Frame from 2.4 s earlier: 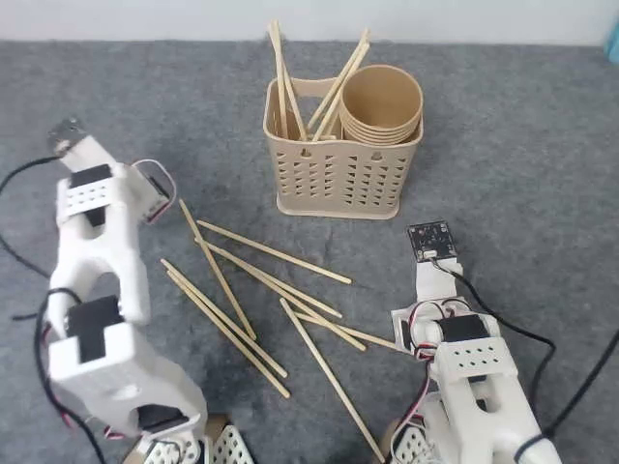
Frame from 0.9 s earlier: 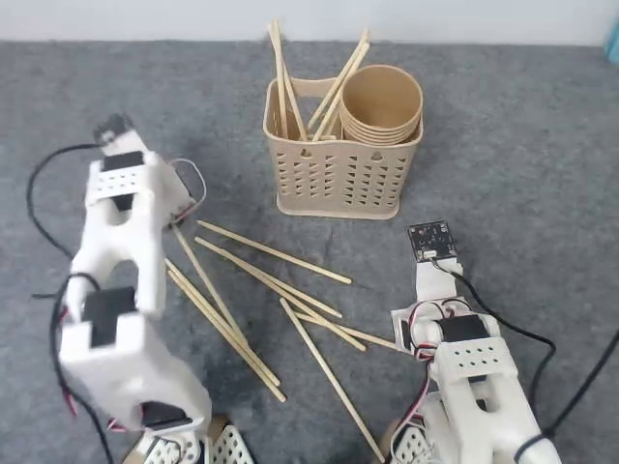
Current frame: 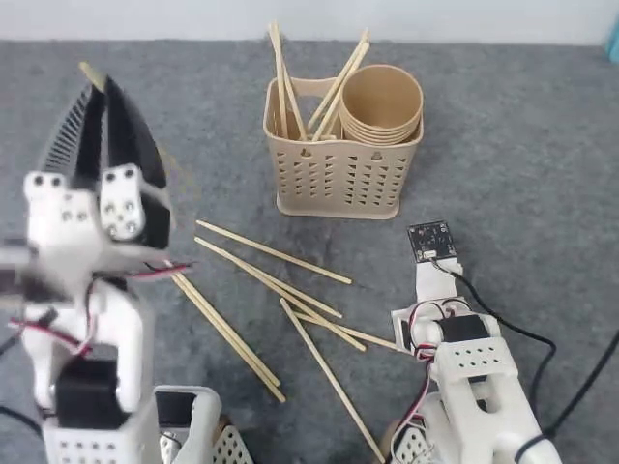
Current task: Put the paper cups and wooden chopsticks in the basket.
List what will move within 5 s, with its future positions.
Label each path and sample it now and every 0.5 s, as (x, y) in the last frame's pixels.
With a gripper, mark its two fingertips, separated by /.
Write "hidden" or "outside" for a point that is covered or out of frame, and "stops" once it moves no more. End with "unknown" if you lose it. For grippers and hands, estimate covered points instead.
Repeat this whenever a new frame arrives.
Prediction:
wooden chopstick: (141, 131) (195, 109) (250, 87) (283, 79) (283, 94) (283, 108) stops
wooden chopstick: (268, 277) (268, 277) (268, 277) (268, 277) (268, 277) (268, 277) (268, 277) (268, 277) (269, 276) (266, 268) (255, 257)
wooden chopstick: (274, 251) (274, 251) (274, 251) (274, 251) (274, 251) (274, 251) (274, 251) (274, 251) (274, 255) (271, 253) (266, 237)
wooden chopstick: (292, 300) (292, 300) (292, 300) (292, 300) (292, 300) (292, 300) (292, 300) (292, 300) (292, 300) (291, 306) (287, 313)
left gripper: (94, 84)/(106, 76) (156, 52)/(170, 47) (218, 19)/(234, 18) (222, 50)/(240, 47) (139, 176)/(160, 164) (56, 302)/(79, 280) (29, 305)/(52, 282) (29, 319)/(55, 297) stops
right gripper: (418, 334)/(447, 330) (417, 334)/(446, 330) (417, 334)/(446, 330) (414, 332)/(443, 327) (408, 327)/(436, 319) (401, 321)/(428, 311) (301, 300)/(323, 280) (249, 274)/(268, 251) (231, 259)/(243, 243) (231, 249)/(238, 240) (222, 223)/(229, 216)

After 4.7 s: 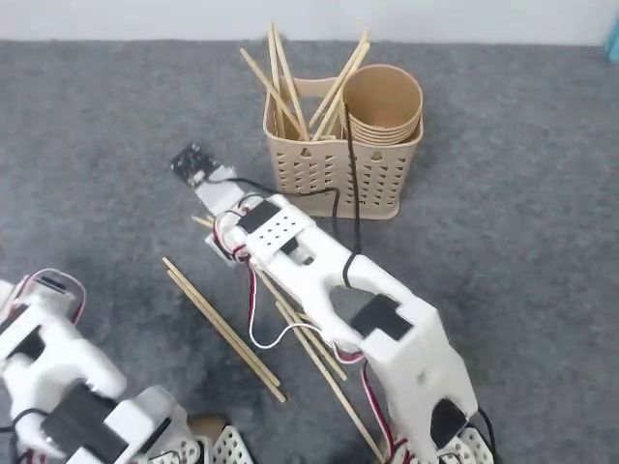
wooden chopstick: (264, 264) (253, 246) (268, 179) (306, 62) (325, 60) (334, 99) stops
wooden chopstick: (270, 250) (259, 229) (248, 220) (279, 242) (279, 242) (279, 242) (279, 242) (279, 242) (275, 246) (271, 251) (263, 220)
wooden chopstick: (290, 310) (282, 317) (270, 329) stops
right gripper: (230, 244)/(236, 237) (217, 202)/(225, 195) (222, 118)/(233, 114) (289, 2)/(301, 0) (328, 0)/(339, 0) (338, 18)/(385, 18) (322, 154)/(368, 152) (282, 282)/(312, 267) (281, 279)/(302, 268) (280, 277)/(291, 269) (264, 232)/(274, 226)

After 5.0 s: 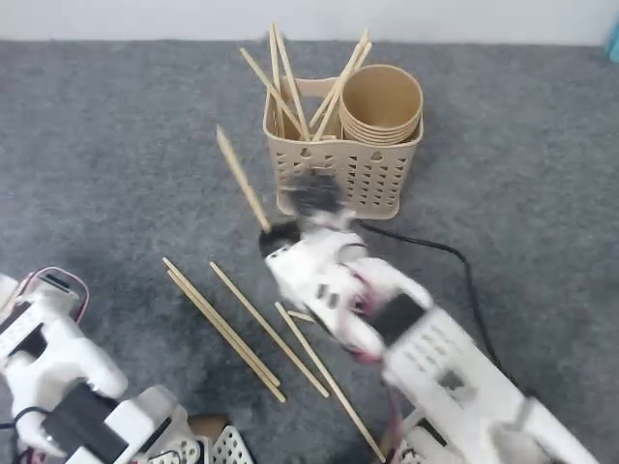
wooden chopstick: (263, 220) (315, 117) (330, 61) (323, 71) (331, 99) stops
wooden chopstick: (226, 336) (226, 336) (226, 336) (226, 336) (226, 336) (226, 336) (226, 336) (226, 336) (222, 339) (216, 344) (216, 344)
left gripper: (31, 322)/(58, 300) (31, 322)/(58, 300) (31, 322)/(58, 300) (31, 322)/(58, 300) (32, 321)/(59, 299) (36, 315)/(63, 293) (103, 283)/(132, 264) (146, 272)/(174, 256) (155, 272)/(174, 260) (158, 267)/(166, 262) (135, 223)/(158, 211)
right gripper: (264, 232)/(274, 226) (309, 122)/(321, 118) (331, 38)/(342, 36) (319, 51)/(338, 49) (329, 91)/(378, 84) (360, 194)/(381, 191) (372, 284)/(384, 280) (374, 317)/(384, 313) stops

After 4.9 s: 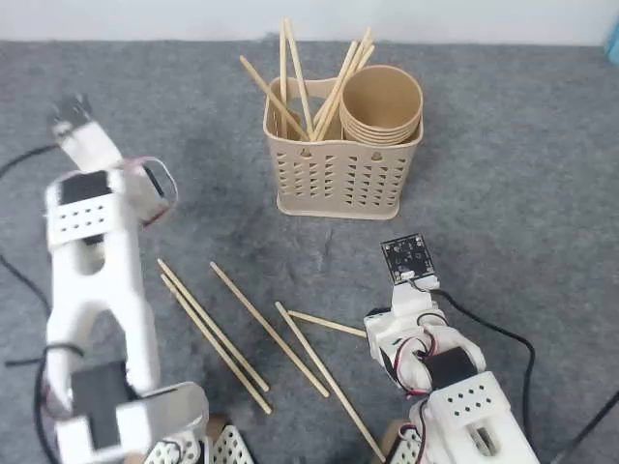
wooden chopstick: (213, 325) (213, 325) (210, 326) (208, 327) (191, 253) (195, 103) (261, 5) (286, 70) (274, 108) stops
left gripper: (131, 213)/(150, 201) (155, 267)/(191, 249) (165, 265)/(188, 254) (176, 264)/(186, 259) (160, 192)/(169, 187) (154, 39)/(166, 35) (218, 0)/(230, 0) (258, 14)/(269, 13) (209, 15)/(265, 5) (201, 136)/(246, 122) (193, 256)/(226, 239)
right gripper: (372, 317)/(383, 312) (372, 317)/(383, 312) (372, 317)/(383, 312) (371, 317)/(382, 312) (372, 316)/(383, 311) (373, 311)/(384, 307) (373, 310)/(384, 305) (373, 306)/(384, 302) stops

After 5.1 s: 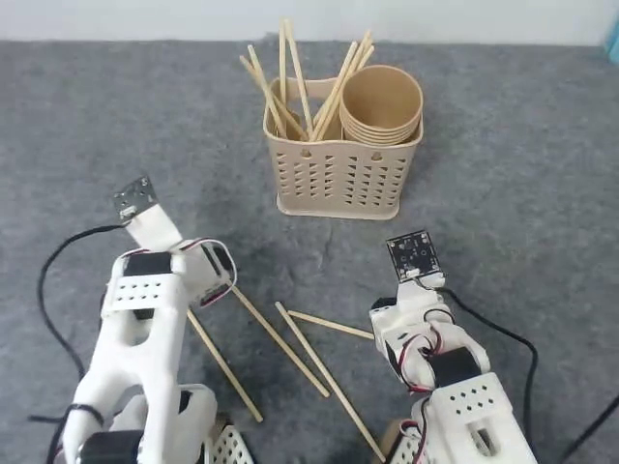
wooden chopstick: (270, 329) (270, 329) (270, 329) (253, 294) (215, 211) (212, 153) (241, 132) (270, 111) (276, 107) stops
left gripper: (192, 280)/(222, 263) (206, 282)/(235, 265) (219, 276)/(226, 272) (206, 232)/(215, 227) (165, 146)/(174, 140) (161, 79)/(177, 74) (195, 44)/(222, 41) (229, 8)/(268, 7) (190, 115)/(228, 106) (133, 257)/(168, 238) (162, 307)/(193, 292)

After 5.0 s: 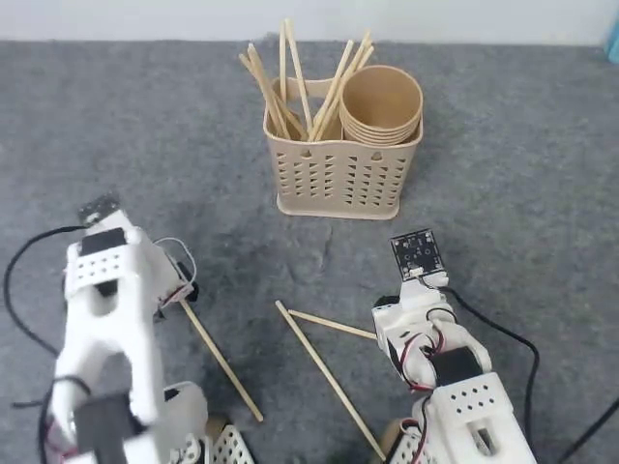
wooden chopstick: (213, 348) (209, 344) (191, 301) (186, 150) (222, 53) (279, 73) (323, 124) (318, 130) stops
left gripper: (162, 307)/(193, 292) (171, 299)/(182, 292) (149, 251)/(158, 245) (135, 100)/(145, 94) (170, 3)/(184, 1) (218, 7)/(243, 5) (221, 23)/(277, 16) (141, 146)/(185, 128) (136, 239)/(170, 219) (126, 250)/(157, 232) (116, 261)/(145, 244)
right gripper: (379, 303)/(390, 298) (379, 303)/(390, 298) (379, 303)/(390, 298) (379, 303)/(390, 298) (379, 303)/(390, 298) (379, 303)/(390, 298) (379, 303)/(390, 298) (379, 306)/(390, 301) (378, 314)/(390, 308) (347, 320)/(359, 308) (316, 326)/(329, 308)

